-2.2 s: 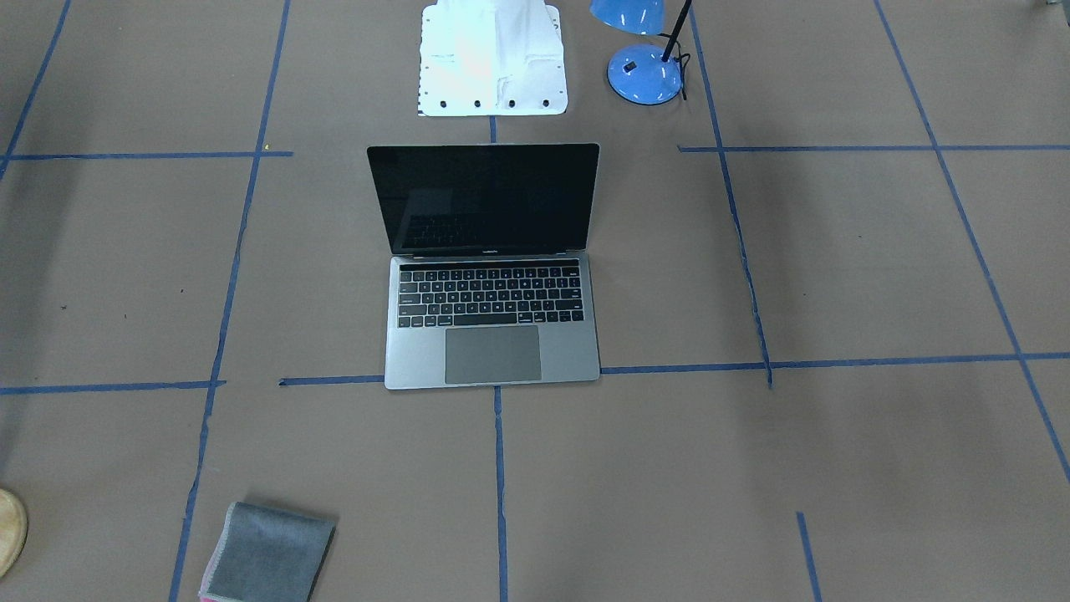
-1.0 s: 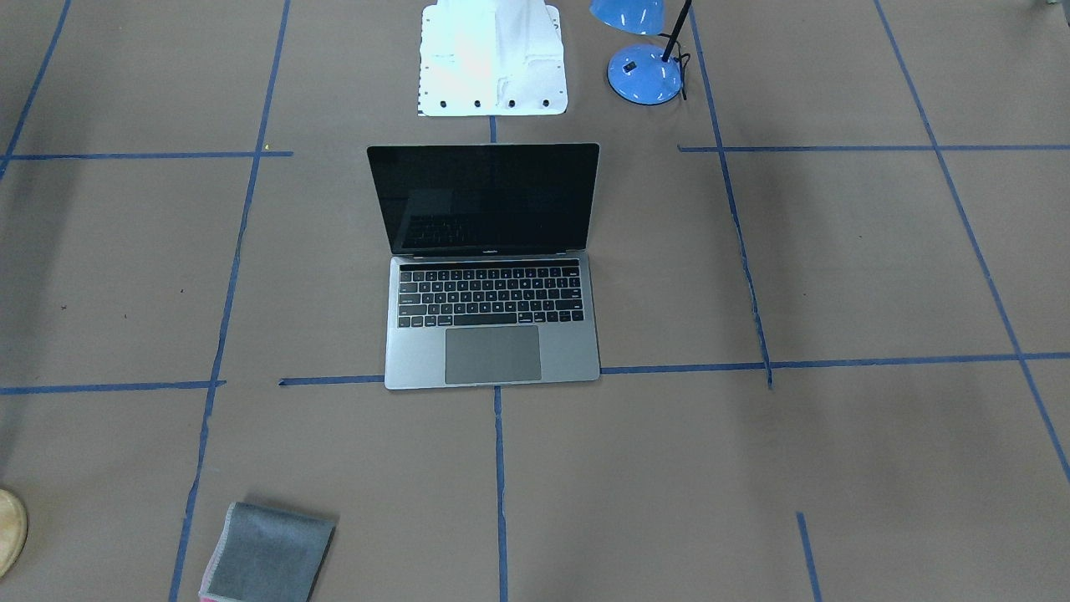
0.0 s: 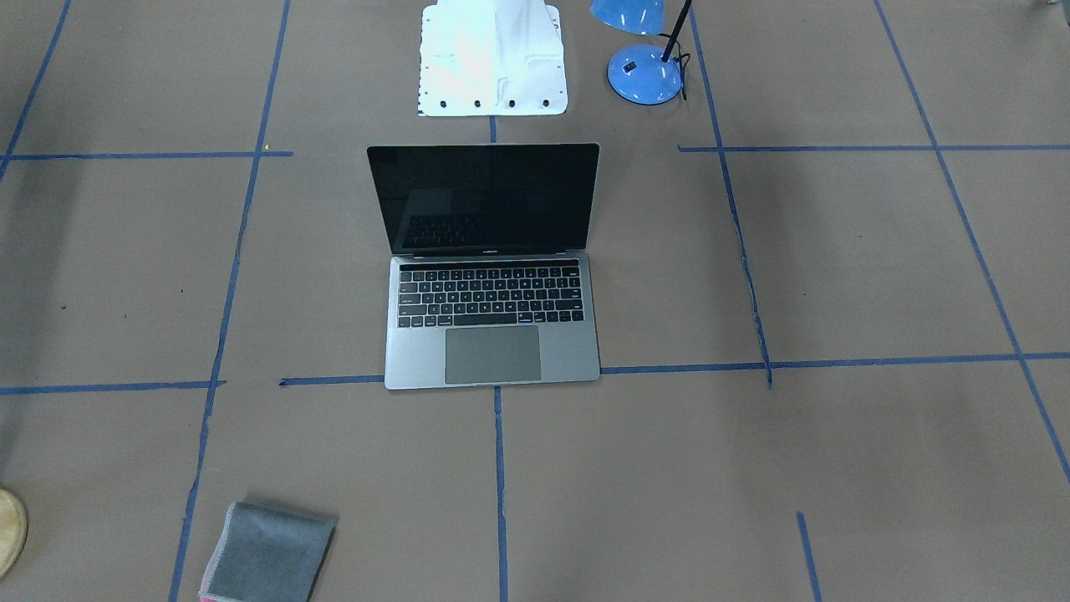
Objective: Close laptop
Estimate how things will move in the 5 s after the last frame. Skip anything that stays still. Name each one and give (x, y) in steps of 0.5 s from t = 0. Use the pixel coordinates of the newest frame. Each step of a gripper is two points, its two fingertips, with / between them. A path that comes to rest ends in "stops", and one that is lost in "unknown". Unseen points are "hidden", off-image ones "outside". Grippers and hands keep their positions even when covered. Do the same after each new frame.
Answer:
robot's left gripper: outside outside (1010, 201)/(947, 195) (801, 142)/(741, 135) (653, 106)/(594, 102) (595, 87)/(562, 82) (551, 70)/(550, 70) (545, 97)/(544, 97) (532, 112)/(532, 112) (531, 130)/(530, 130) (532, 142)/(531, 142)
robot's right gripper: outside outside outside outside (7, 193)/outside (182, 152)/(157, 158) (325, 131)/(325, 131) (401, 133)/(401, 133) (413, 142)/(413, 142) (424, 168)/(424, 168) (418, 194)/(418, 194)

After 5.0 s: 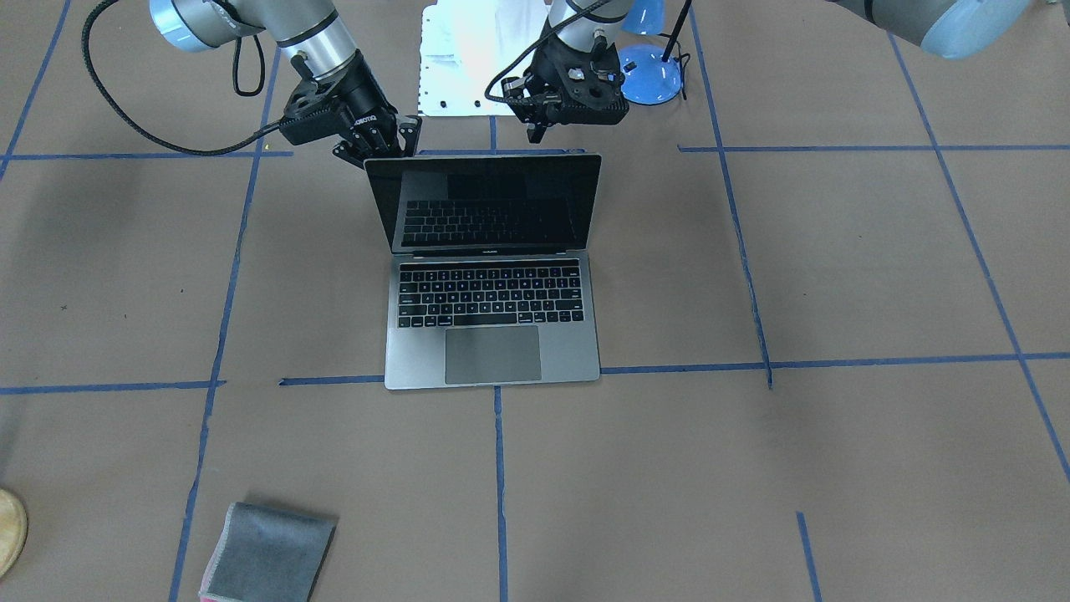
silver laptop: (488, 271) (488, 287) (489, 302) (490, 317) stops
robot's left gripper: (531, 141)/(531, 141) (541, 174)/(540, 174) (546, 226)/(545, 226) (544, 245)/(543, 245) (547, 286)/(546, 286) (551, 302)/(550, 303) (550, 324)/(550, 324) (553, 349)/(552, 349) (557, 353)/(556, 353) (556, 352)/(552, 352) (621, 339)/(573, 348)
robot's right gripper: (418, 193)/(418, 193) (423, 203)/(423, 203) (419, 221)/(419, 221) (418, 263)/(418, 263) (417, 286)/(417, 286) (427, 314)/(427, 314) (428, 327)/(428, 327) (418, 325)/(418, 325) (405, 324)/(405, 324) (378, 321)/(377, 321) (321, 286)/(276, 288)

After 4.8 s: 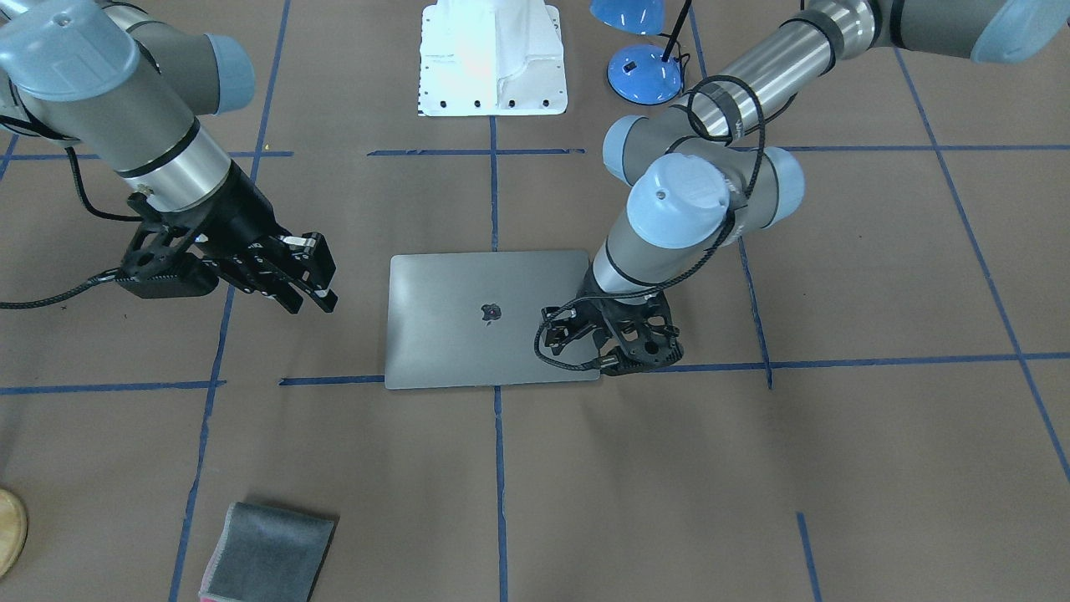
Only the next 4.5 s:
robot's left gripper: (589, 345)/(557, 350) (702, 327)/(642, 336) (869, 300)/(802, 298) (1061, 268)/(990, 258) outside/(1052, 226) outside outside stops
robot's right gripper: (342, 306)/(315, 307) (252, 241)/(179, 247) (53, 210)/outside outside outside outside outside stops

